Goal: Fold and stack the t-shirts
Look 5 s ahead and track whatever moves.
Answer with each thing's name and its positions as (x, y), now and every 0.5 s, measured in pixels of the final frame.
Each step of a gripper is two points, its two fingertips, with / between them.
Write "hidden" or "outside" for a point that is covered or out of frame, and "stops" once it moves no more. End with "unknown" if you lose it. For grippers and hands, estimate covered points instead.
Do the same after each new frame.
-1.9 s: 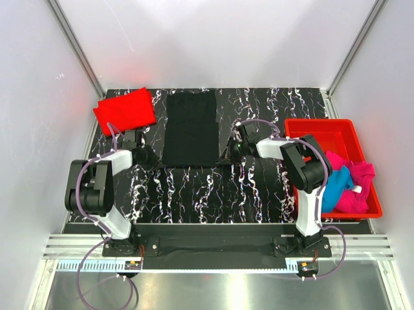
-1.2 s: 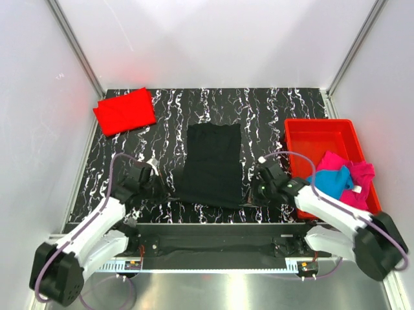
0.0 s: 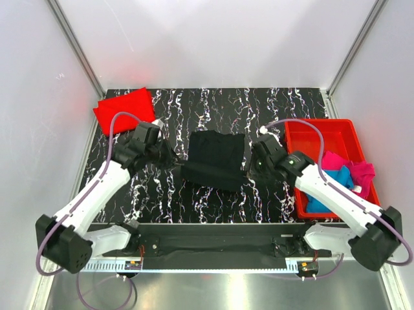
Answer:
black t-shirt: (215, 160) (216, 152) (219, 141) (220, 147) (220, 164) (221, 163) (218, 156) (220, 149) stops
left gripper: (184, 161)/(183, 163) (190, 137)/(189, 139) (195, 126)/(193, 128) (191, 143)/(190, 145) (187, 181)/(185, 182) (186, 175)/(185, 177) (191, 138)/(190, 140) (203, 115)/(200, 119) (207, 114)/(200, 120) (191, 136)/(184, 141) (191, 146)/(186, 150)
right gripper: (245, 174)/(246, 176) (246, 152)/(247, 154) (247, 144)/(248, 146) (248, 158)/(250, 160) (252, 188)/(254, 190) (251, 182)/(253, 184) (252, 153)/(253, 155) (254, 140)/(257, 143) (253, 140)/(259, 144) (242, 153)/(250, 159) (233, 167)/(243, 172)

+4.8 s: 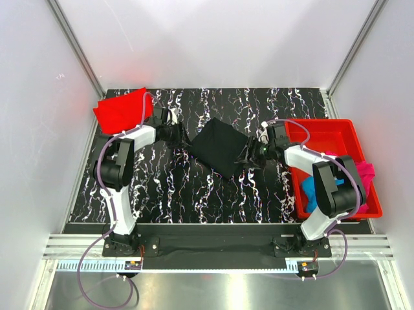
black t-shirt: (222, 147) (219, 148) (218, 153) (218, 159) (217, 160) (217, 159) stops
left gripper: (192, 144)/(186, 149) (190, 150)/(188, 152) (189, 144)/(185, 147) (188, 137)/(182, 141) (190, 134)/(184, 139) (194, 135)/(190, 138) (195, 138)/(192, 140) (190, 133)/(184, 138) (194, 138)/(187, 142) (191, 136)/(183, 140) (187, 142)/(177, 146)
right gripper: (235, 161)/(245, 167) (230, 177)/(239, 181) (233, 174)/(244, 178) (237, 171)/(248, 175) (240, 164)/(249, 168) (243, 155)/(248, 157) (245, 147)/(248, 149) (243, 145)/(249, 148) (241, 151)/(250, 154) (239, 155)/(251, 160) (235, 158)/(248, 164)

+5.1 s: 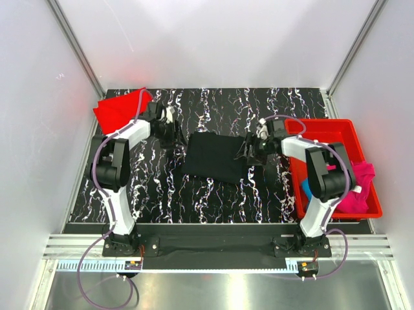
black t-shirt: (215, 157) (214, 157) (213, 156) (213, 156) (214, 157) (198, 144) (174, 125) (153, 108) (133, 104) (126, 110) (126, 110)
left gripper: (187, 144)/(176, 149) (187, 151)/(176, 155) (191, 148)/(179, 152) (198, 144)/(185, 146) (196, 145)/(191, 145) (181, 131)/(179, 131) (159, 109)/(156, 110) (140, 92)/(138, 94) (114, 90)/(112, 93) (106, 104)/(104, 108) (117, 106)/(109, 111)
right gripper: (234, 158)/(246, 164) (230, 157)/(243, 162) (230, 156)/(245, 161) (232, 155)/(249, 160) (233, 156)/(250, 160) (233, 152)/(249, 157) (232, 148)/(248, 154) stops

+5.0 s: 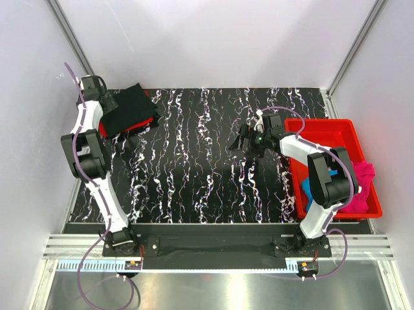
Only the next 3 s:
left gripper: (118, 106)/(110, 112) (121, 126)/(113, 133) (110, 125)/(107, 129) (109, 122)/(101, 130) (156, 121)/(145, 130) (187, 135)/(172, 146) (190, 146)/(173, 160)
right gripper: (228, 149)/(245, 154) (228, 148)/(245, 154) (228, 148)/(245, 154) (228, 148)/(245, 154) (234, 138)/(250, 145) (244, 136)/(259, 145) (250, 139)/(265, 150)

